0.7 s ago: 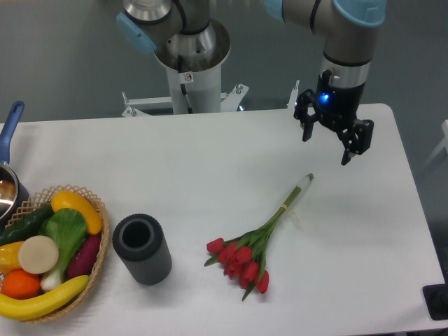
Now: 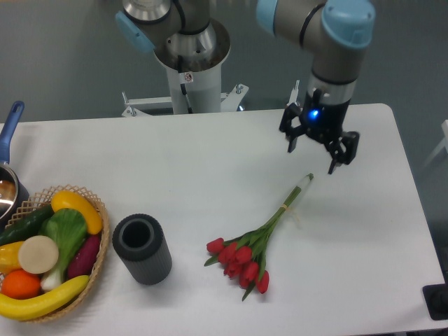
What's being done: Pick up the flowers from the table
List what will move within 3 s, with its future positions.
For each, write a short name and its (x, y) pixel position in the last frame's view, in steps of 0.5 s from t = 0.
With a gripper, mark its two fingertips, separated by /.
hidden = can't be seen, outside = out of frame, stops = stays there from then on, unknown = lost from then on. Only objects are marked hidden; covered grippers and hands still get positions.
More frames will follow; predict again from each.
bouquet of red tulips: (253, 247) (253, 247) (253, 247) (253, 247) (252, 246) (257, 252) (260, 255)
gripper: (333, 168)/(294, 150) (291, 206)/(258, 185) (280, 232)/(248, 211) (281, 237)/(250, 217) (271, 235)/(255, 225) (269, 236)/(267, 235) (277, 234)/(276, 234)

